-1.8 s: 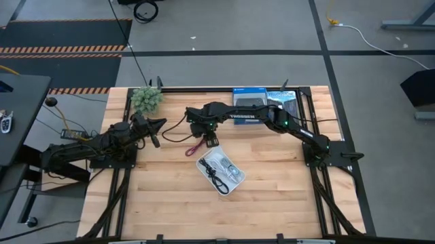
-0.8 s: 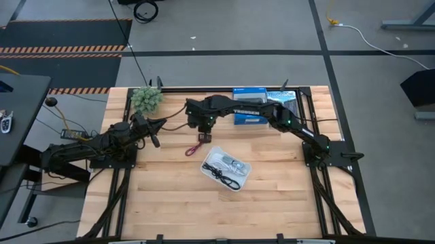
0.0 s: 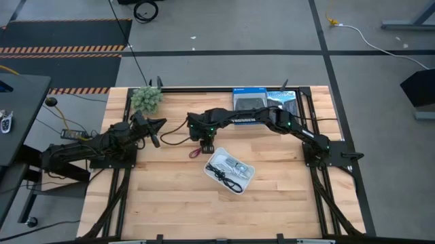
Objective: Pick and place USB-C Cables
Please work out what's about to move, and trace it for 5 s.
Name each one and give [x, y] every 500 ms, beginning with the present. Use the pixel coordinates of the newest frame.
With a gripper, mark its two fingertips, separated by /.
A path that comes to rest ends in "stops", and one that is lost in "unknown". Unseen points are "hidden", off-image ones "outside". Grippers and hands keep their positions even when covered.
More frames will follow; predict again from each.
red coiled cable: [202, 148] [203, 146] [204, 144] [205, 142] [205, 142] [206, 143] [206, 144] [206, 144] [206, 144] [207, 143] [209, 141]

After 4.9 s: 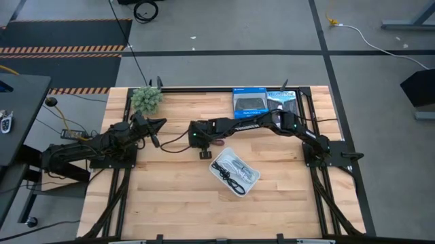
red coiled cable: [209, 142] [208, 141] [207, 140] [208, 139] [209, 137] [209, 134] [210, 130] [219, 139] [234, 147] [242, 155] [242, 162]
right gripper: [206, 146]/[206, 139] [205, 143]/[205, 135] [204, 142]/[204, 132] [206, 143]/[206, 135] [207, 138]/[207, 135] [206, 134]/[207, 131] [206, 130]/[207, 127] [214, 139]/[215, 136] [229, 147]/[230, 144] [236, 155]/[238, 152] [237, 161]/[238, 158]

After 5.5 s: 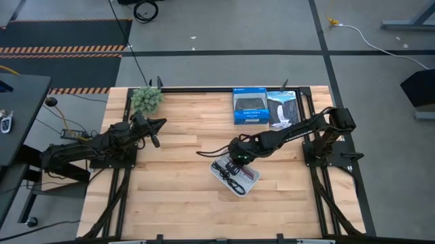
right gripper: [237, 167]/[239, 163] [239, 161]/[242, 156] [246, 148]/[250, 142] [258, 128]/[261, 124] [270, 109]/[272, 106] [291, 104]/[291, 100] [309, 112]/[309, 107] [310, 122]/[310, 120] [299, 131]/[299, 129] [279, 142]/[279, 140] [276, 144]/[276, 142]

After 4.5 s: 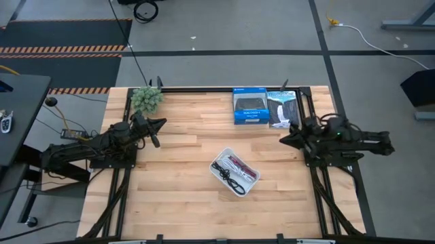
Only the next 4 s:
right gripper: [279, 142]/[279, 140] [276, 144]/[276, 142] [273, 146]/[273, 145] stops

